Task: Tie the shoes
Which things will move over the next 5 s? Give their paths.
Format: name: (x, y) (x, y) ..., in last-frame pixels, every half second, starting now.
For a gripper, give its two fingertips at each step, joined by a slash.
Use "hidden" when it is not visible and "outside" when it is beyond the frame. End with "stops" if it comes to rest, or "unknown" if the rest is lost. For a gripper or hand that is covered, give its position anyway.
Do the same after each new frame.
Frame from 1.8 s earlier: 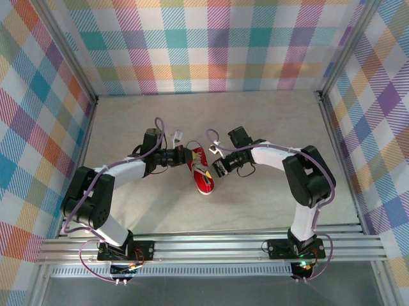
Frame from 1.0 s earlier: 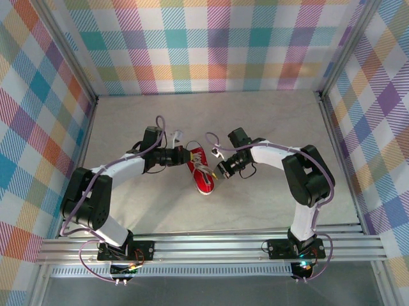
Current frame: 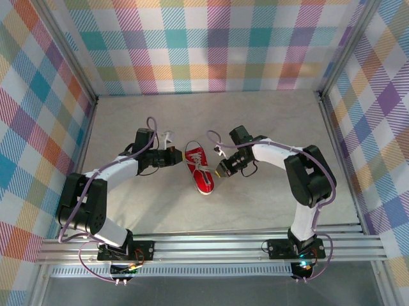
robot's left gripper: (184, 157)/(184, 157) (178, 162)/(178, 162) (176, 164)/(176, 164) (171, 171)/(171, 171) (166, 178)/(166, 178) (165, 174)/(171, 173) (180, 162)/(186, 162) (196, 162)/(202, 163) (192, 160)/(197, 167) (197, 163)/(201, 171) (203, 164)/(203, 165)
robot's right gripper: (218, 174)/(218, 174) (221, 162)/(221, 162) (222, 160)/(222, 160) (226, 162)/(226, 162) (229, 165)/(229, 165) (225, 162)/(231, 161) (214, 165)/(219, 163) (210, 173)/(215, 171) (213, 173)/(213, 173) (211, 166)/(211, 166) (212, 164)/(212, 164)

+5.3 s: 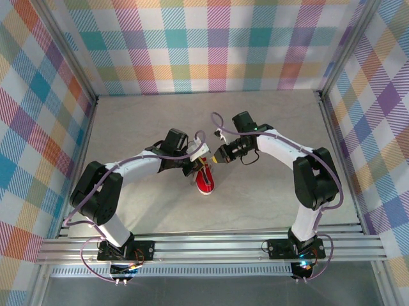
robot's left gripper: (203, 165)/(203, 165) (202, 165)/(203, 168) (196, 164)/(201, 172) (174, 161)/(183, 161) (175, 172)/(183, 165) (186, 175)/(192, 166) (192, 174)/(195, 168) (185, 164)/(185, 164) (179, 167)/(179, 167) (179, 175)/(179, 175) (178, 178)/(178, 178)
robot's right gripper: (215, 160)/(215, 160) (221, 152)/(221, 152) (220, 150)/(224, 149) (222, 171)/(228, 168) (211, 173)/(216, 165) (210, 175)/(213, 169) (211, 174)/(212, 173) (213, 169)/(213, 169) (214, 170)/(214, 170) (215, 173)/(215, 173) (215, 175)/(215, 175)

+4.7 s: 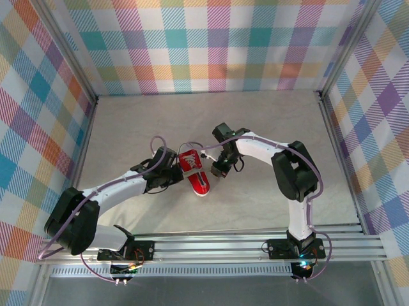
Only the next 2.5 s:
robot's left gripper: (179, 175)/(179, 175) (176, 178)/(179, 177) (147, 155)/(162, 152) (116, 157)/(141, 154) (128, 167)/(151, 166) (134, 155)/(156, 156)
robot's right gripper: (215, 174)/(215, 174) (213, 176)/(215, 172) (229, 155)/(238, 147) (245, 156)/(265, 145) (262, 164)/(284, 160) (263, 153)/(284, 150)

